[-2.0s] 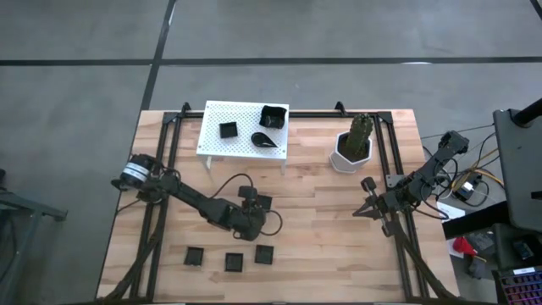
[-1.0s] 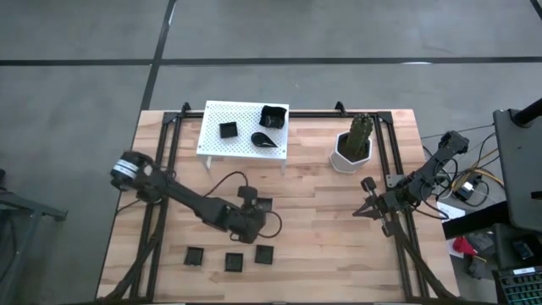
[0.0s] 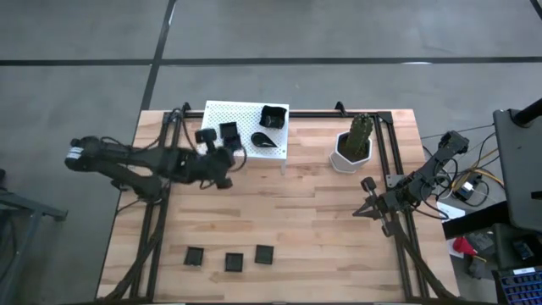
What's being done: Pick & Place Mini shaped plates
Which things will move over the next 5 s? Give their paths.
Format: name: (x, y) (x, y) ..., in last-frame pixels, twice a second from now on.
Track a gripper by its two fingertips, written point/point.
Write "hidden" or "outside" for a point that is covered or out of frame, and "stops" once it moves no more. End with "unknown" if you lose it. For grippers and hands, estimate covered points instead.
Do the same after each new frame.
small black square plate: (232, 143) (225, 123) (228, 124) stops
robot's left gripper: (232, 151)/(232, 151) (225, 128)/(225, 128) (229, 129)/(229, 129) (231, 131)/(231, 131) (230, 128)/(231, 131) (234, 138)/(235, 142) (243, 169)/(245, 174) (243, 193)/(244, 197) (242, 221)/(242, 225) (237, 246)/(236, 250) (239, 263)/(238, 270)

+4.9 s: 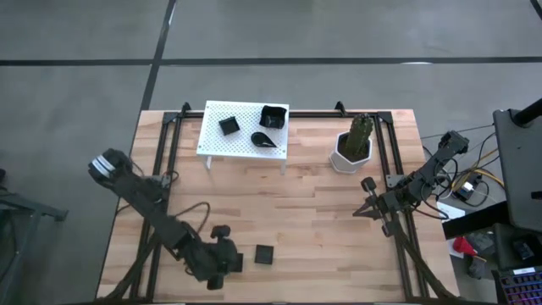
small black square plate: (234, 262) (234, 262) (234, 266) (235, 262) (235, 259) (236, 255) (236, 254) (236, 253) (239, 250) (235, 225) (237, 196)
robot's left gripper: (239, 261)/(238, 267) (238, 272)/(237, 282) (238, 276)/(237, 284) (235, 271)/(235, 277) (234, 267)/(234, 273) (234, 263)/(233, 269) (233, 259)/(231, 265) (233, 263)/(233, 264) (235, 260)/(235, 260) (233, 235)/(233, 235) (233, 197)/(233, 197)

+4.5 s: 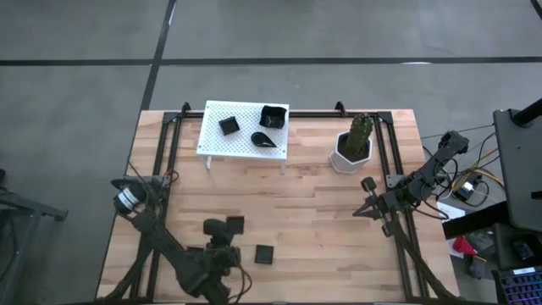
small black square plate: (235, 225) (237, 196) (239, 167) (240, 142) (235, 133) (229, 125) stops
robot's left gripper: (233, 235)/(233, 235) (233, 197)/(233, 197) (230, 154)/(230, 154) (232, 131)/(232, 131) (232, 123)/(232, 123) (228, 128)/(228, 128) (230, 126)/(230, 126) (229, 128)/(229, 128) (230, 129)/(230, 129) (230, 129)/(233, 133) (237, 135)/(239, 140)

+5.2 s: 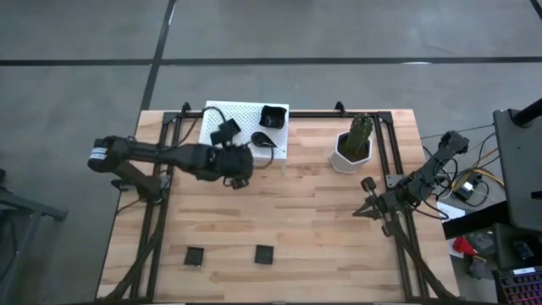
small black square plate: (264, 254) (264, 254) (264, 254) (264, 254) (264, 254) (264, 254) (265, 253) (265, 251) (261, 236) (255, 212) (246, 171)
robot's left gripper: (242, 149)/(243, 153) (255, 187)/(255, 193) (266, 220)/(266, 225) (271, 247)/(270, 253) (266, 264)/(265, 270) (264, 265)/(264, 270) (263, 261)/(262, 267) (263, 257)/(262, 262) (264, 258)/(264, 258) (256, 230)/(256, 230) (247, 179)/(247, 179)

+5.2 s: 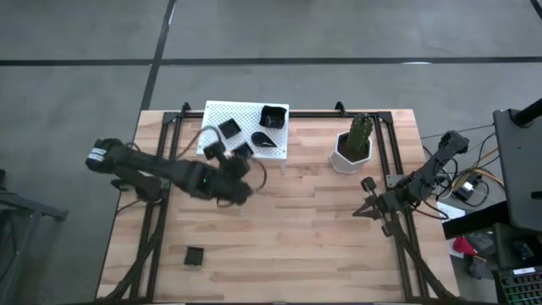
small black square plate: (242, 152) (237, 142) (231, 131) stops
robot's left gripper: (245, 161)/(245, 161) (234, 132)/(234, 132) (230, 129)/(230, 129) (232, 130)/(232, 130) (232, 131)/(232, 131) (231, 129)/(233, 132) (233, 134)/(236, 139) (233, 178)/(234, 184) (216, 230)/(216, 237) (198, 262)/(197, 268) (193, 268)/(192, 275)

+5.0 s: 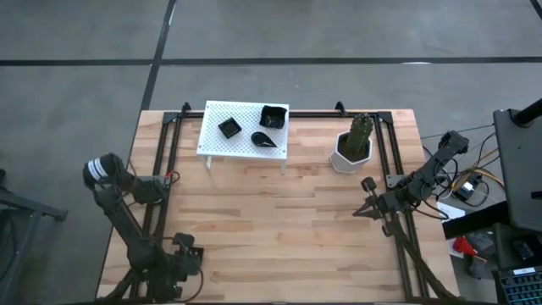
small black square plate: (194, 256) (196, 256) (199, 256) (212, 224) (229, 185) hidden hidden hidden hidden hidden hidden
robot's left gripper: (193, 268)/(192, 275) (196, 266)/(195, 272) (197, 269)/(197, 270) (215, 247)/(215, 247) (236, 202)/(236, 202) (237, 151)/(237, 151) (235, 132)/(236, 132) (234, 128)/(234, 128) (234, 128)/(234, 128) (234, 130)/(235, 131) (234, 127)/(237, 132)

